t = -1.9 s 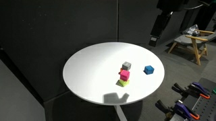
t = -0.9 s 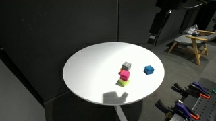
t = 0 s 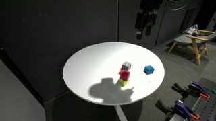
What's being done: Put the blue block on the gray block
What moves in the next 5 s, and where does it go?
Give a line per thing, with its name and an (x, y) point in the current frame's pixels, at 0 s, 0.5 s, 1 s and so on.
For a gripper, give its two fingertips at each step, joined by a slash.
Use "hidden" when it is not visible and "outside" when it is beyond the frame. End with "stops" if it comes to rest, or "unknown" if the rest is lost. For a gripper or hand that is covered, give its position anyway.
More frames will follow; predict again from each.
gripper: (148, 36)/(140, 39) (148, 33)/(137, 35) (149, 33)/(138, 33) (156, 38)/(144, 39) (156, 44)/(144, 46) (156, 48)/(144, 49) (156, 48)/(144, 49) (155, 49)/(144, 50) (154, 53)/(144, 54) (156, 58)/(146, 59) (156, 60)/(146, 62)

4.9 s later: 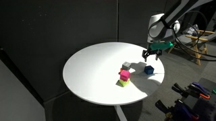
blue block: (149, 70) (149, 70) (149, 70) (149, 70) (150, 70) (151, 69) (154, 64) (155, 57) (150, 55) (143, 53) (137, 53)
gripper: (156, 60)/(146, 61) (156, 62)/(146, 64) (154, 65)/(145, 67) (154, 66)/(145, 68) (153, 68)/(146, 69) (153, 67)/(148, 69) (157, 62)/(151, 64) (157, 55)/(151, 57) (152, 52)/(147, 54) (146, 51)/(140, 53) (140, 50)/(135, 52)

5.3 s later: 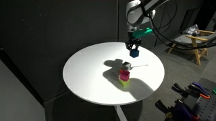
blue block: (134, 53) (133, 54) (132, 56) (131, 57) (130, 58) (128, 58) (128, 58) (128, 59) stops
gripper: (137, 51)/(132, 53) (135, 53)/(130, 55) (134, 53)/(130, 56) (133, 54)/(129, 57) (132, 55)/(127, 58) (130, 55)/(126, 58) (130, 55)/(125, 58) (130, 55)/(125, 58) (131, 54)/(124, 58) stops

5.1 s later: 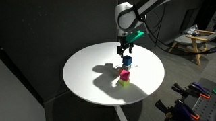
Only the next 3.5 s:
gripper: (131, 53)/(123, 57) (129, 48)/(121, 52) (130, 43)/(122, 47) (134, 41)/(125, 44) (139, 34)/(129, 37) (144, 29)/(134, 32) (150, 27)/(139, 29) (149, 27)/(139, 30)

